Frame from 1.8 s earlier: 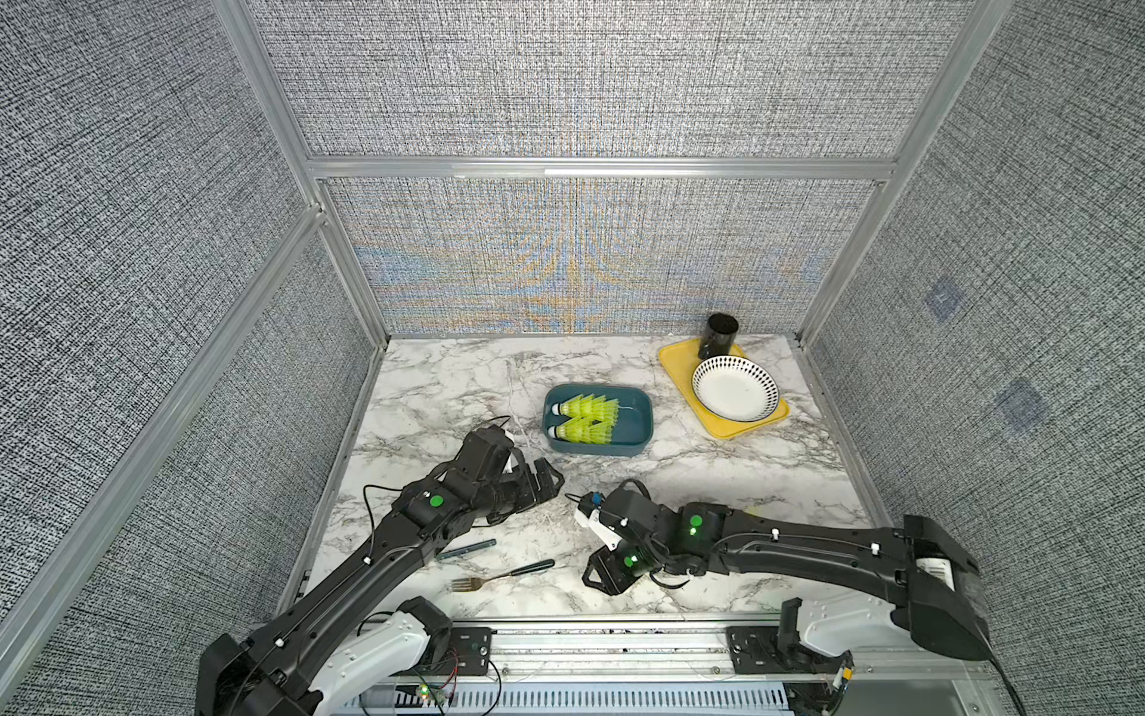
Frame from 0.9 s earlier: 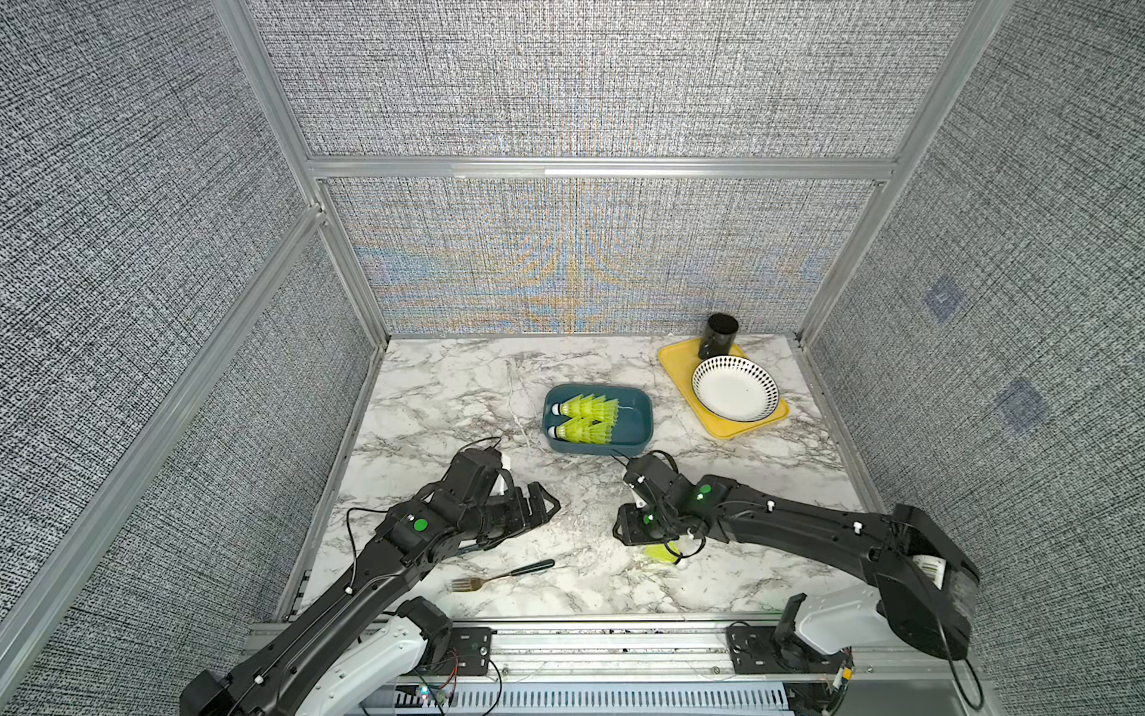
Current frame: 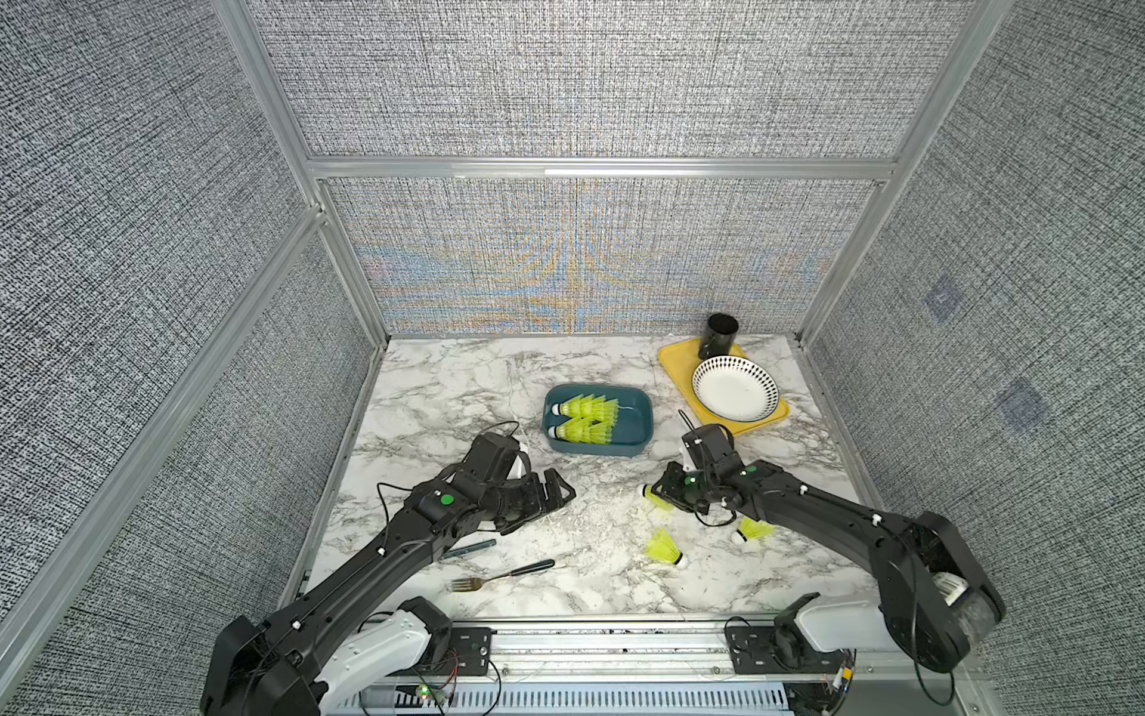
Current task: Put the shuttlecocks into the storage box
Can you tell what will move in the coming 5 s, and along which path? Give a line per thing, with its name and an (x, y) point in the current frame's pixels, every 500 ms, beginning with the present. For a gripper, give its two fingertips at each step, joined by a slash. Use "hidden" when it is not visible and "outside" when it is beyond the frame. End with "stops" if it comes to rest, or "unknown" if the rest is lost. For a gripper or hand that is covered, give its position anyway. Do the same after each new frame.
yellow shuttlecock: (658, 496) (664, 484) (668, 450) (652, 422) (636, 426) (626, 431) (619, 431) (611, 431) stops
robot's left gripper: (536, 513)/(574, 494) (541, 509)/(579, 490) (553, 486)/(591, 466) (565, 457)/(602, 437) stops
robot's right gripper: (652, 490)/(660, 494) (659, 483)/(659, 483) (667, 447)/(667, 447) (646, 415)/(646, 415) (631, 420)/(631, 420) (623, 426)/(623, 426) (616, 431)/(616, 431) (609, 426)/(609, 426) stops

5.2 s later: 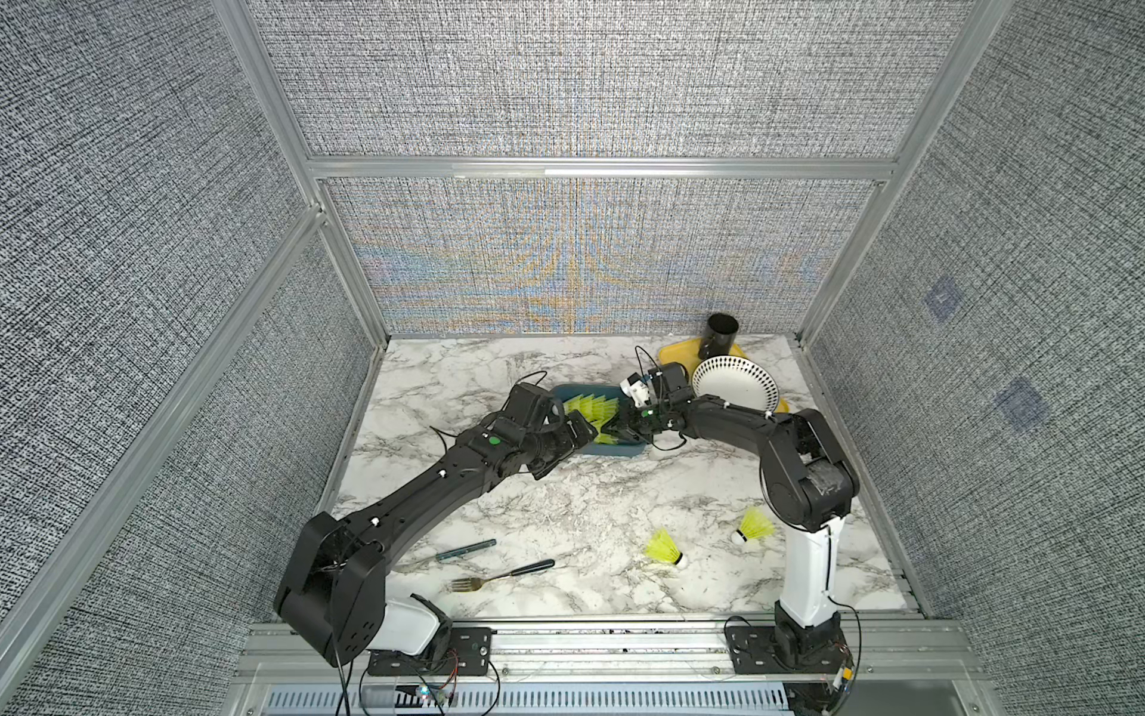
robot's left gripper: (561, 457)/(596, 432) (561, 459)/(596, 433) (561, 460)/(596, 435) (561, 460)/(596, 435) (561, 459)/(596, 434) (560, 462)/(596, 437) (563, 466)/(600, 444) (553, 486)/(591, 467) (583, 488)/(623, 476) (626, 488)/(666, 484) (663, 512)/(703, 515)
robot's right gripper: (601, 430)/(601, 430) (602, 423)/(608, 426) (608, 426)/(616, 430) (616, 432)/(616, 432) (608, 429)/(608, 429) (613, 426)/(623, 430) (621, 429)/(633, 430) (629, 500)/(643, 496) (711, 486)/(736, 496) (754, 487)/(775, 500) (747, 498)/(764, 509)

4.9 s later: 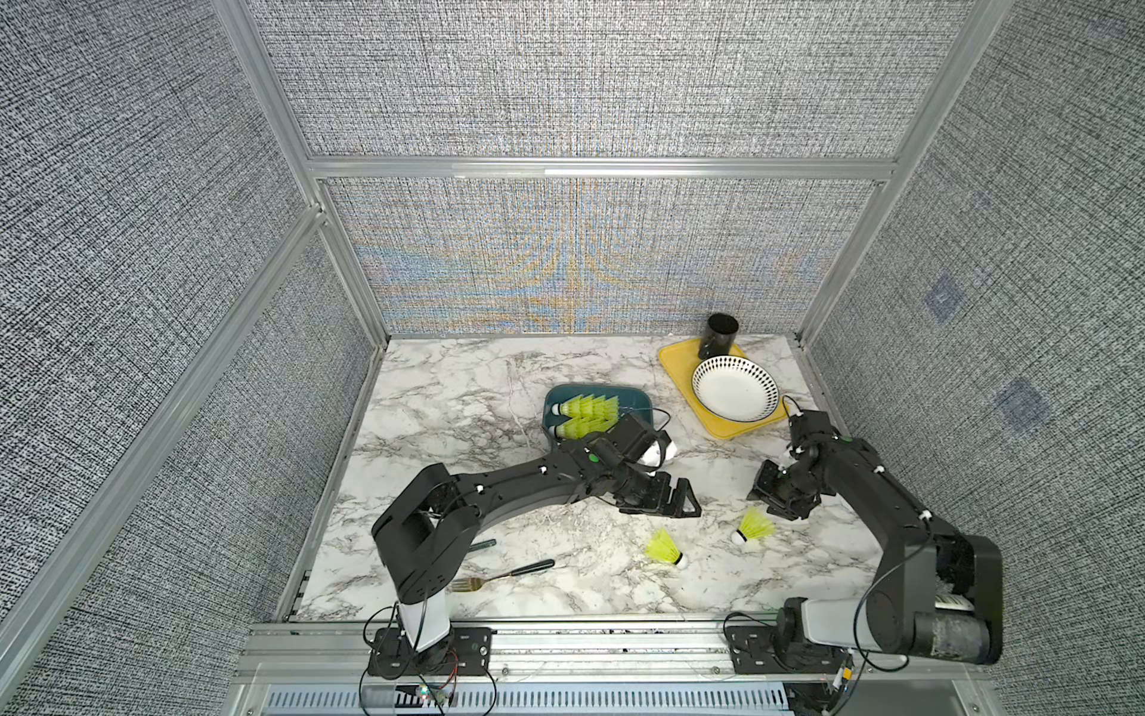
yellow shuttlecock: (753, 526) (752, 528) (748, 531) (737, 490) (707, 437) (670, 413) (644, 401) (637, 403) (634, 402) stops
robot's left gripper: (659, 510)/(700, 513) (676, 516)/(716, 520) (675, 513)/(715, 517) (656, 493)/(695, 491) (623, 456)/(660, 441) (589, 440)/(621, 414) (578, 438)/(607, 408) stops
robot's right gripper: (748, 498)/(766, 509) (745, 503)/(757, 511) (746, 511)/(746, 511) (739, 472)/(739, 472) (714, 415)/(714, 415) (669, 387)/(669, 387) (648, 382)/(648, 383) (642, 385)/(642, 385) (634, 379)/(634, 379) stops

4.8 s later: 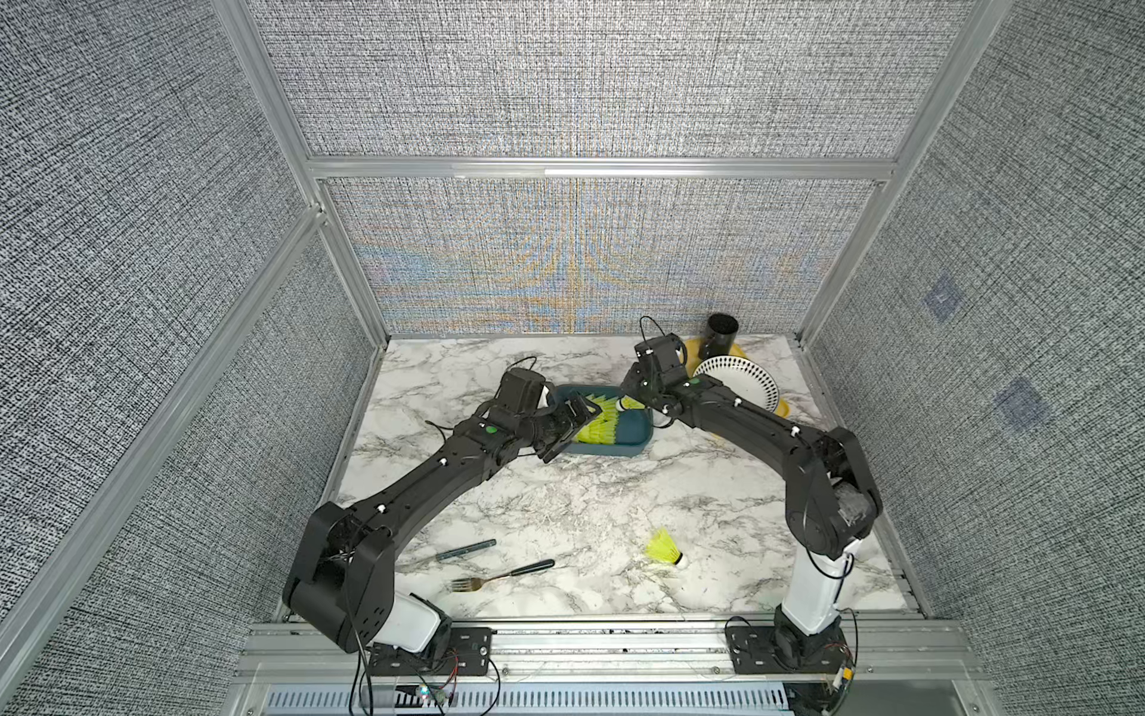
yellow shuttlecock: (630, 401) (625, 404) (619, 407) stops
robot's left gripper: (571, 439)/(600, 409) (571, 438)/(600, 409) (571, 440)/(600, 411) (568, 448)/(597, 419) (566, 448)/(596, 419) (567, 447)/(596, 418) (567, 446)/(597, 417) (567, 446)/(597, 417) (568, 446)/(597, 417) (567, 445)/(597, 417) (552, 462)/(585, 436)
robot's right gripper: (634, 381)/(634, 381) (632, 389)/(632, 389) (627, 387)/(627, 387) (616, 392)/(616, 392) (619, 398)/(619, 398) (616, 395)/(616, 395) (612, 396)/(612, 397) (609, 381)/(616, 392) (614, 387)/(625, 398) (620, 375)/(634, 383) (615, 413)/(632, 412)

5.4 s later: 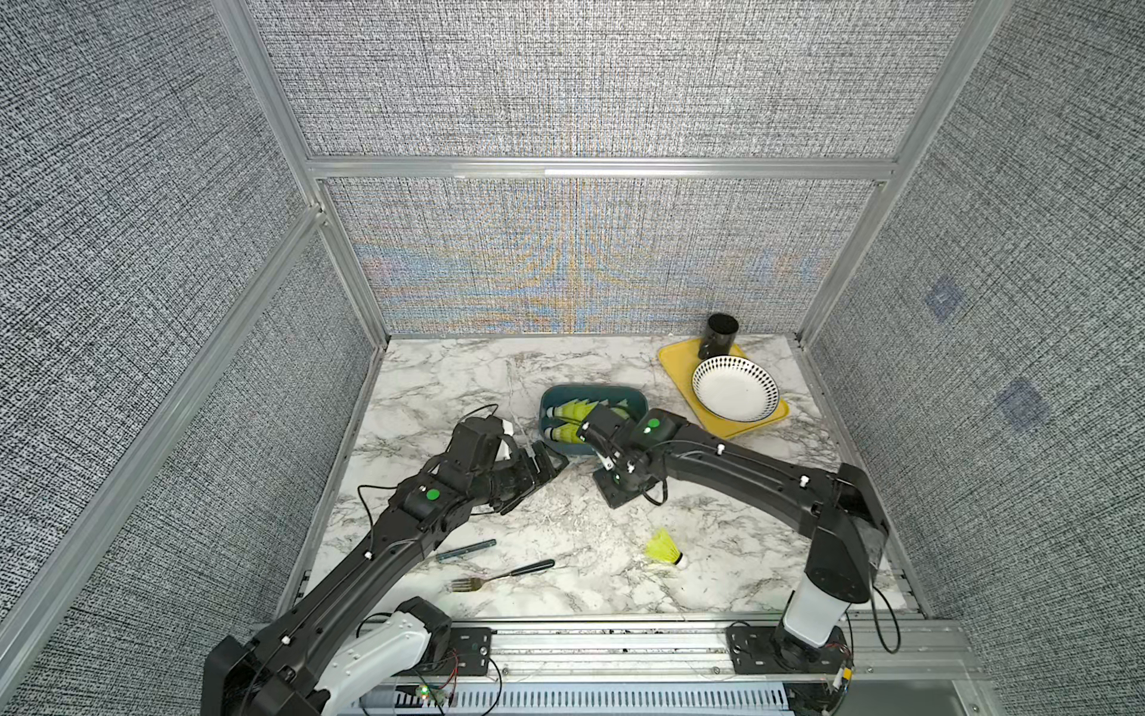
yellow shuttlecock: (666, 548) (666, 548) (666, 547) (674, 546) (696, 548) (699, 544) (673, 477) (660, 437) (650, 429) (641, 427) (632, 425)
robot's left gripper: (533, 486)/(567, 461) (517, 522)/(549, 497) (503, 545)/(532, 517) (501, 548)/(530, 517) (507, 538)/(535, 507) (511, 531)/(539, 500) (530, 508)/(558, 477) (547, 483)/(576, 454) (566, 451)/(599, 428) (575, 442)/(613, 427) (571, 444)/(610, 429)
robot's right gripper: (610, 494)/(626, 485) (619, 546)/(632, 531) (638, 561)/(650, 545) (644, 555)/(656, 539) (676, 546)/(686, 538) (681, 532)/(681, 532) (661, 453)/(661, 453) (659, 415)/(659, 415) (655, 404)/(655, 404) (646, 407)/(646, 407) (636, 403)/(636, 403)

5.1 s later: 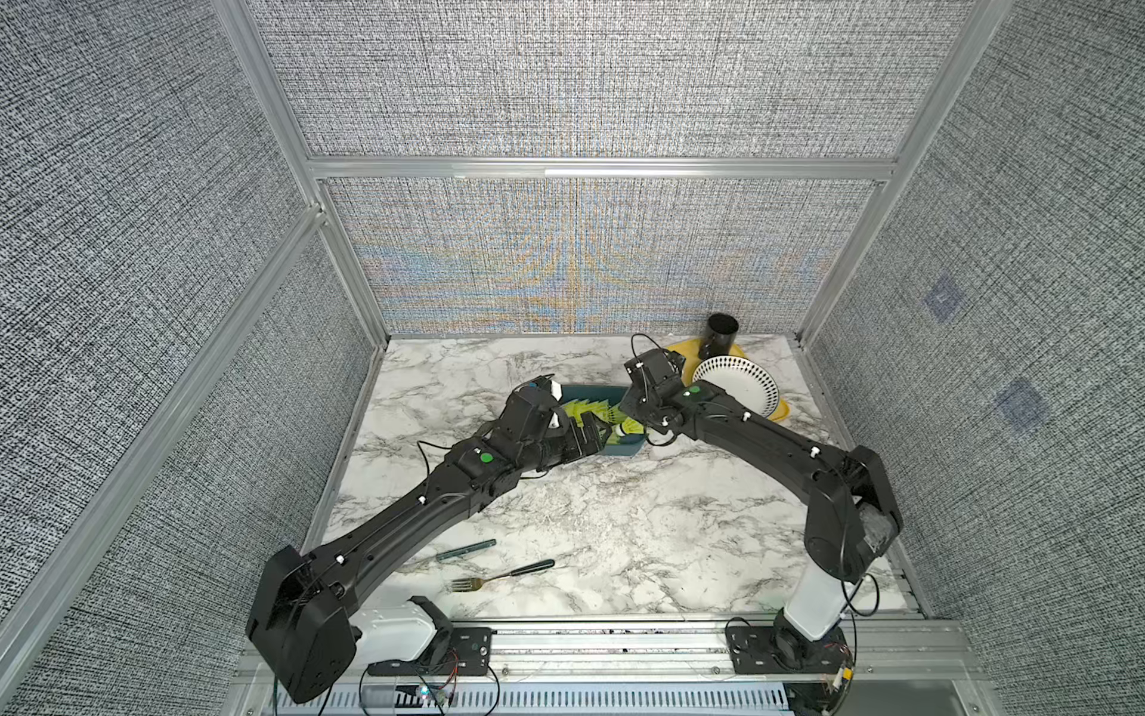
robot's right gripper: (637, 404)/(637, 404) (634, 406)/(634, 406) (629, 411)/(629, 411) (628, 416)/(628, 416) (622, 408)/(623, 409) (620, 418)/(620, 419) (619, 422)/(619, 422) (618, 423)/(618, 423) (614, 420)/(614, 420) (610, 411)/(621, 423) (611, 411)/(625, 424)

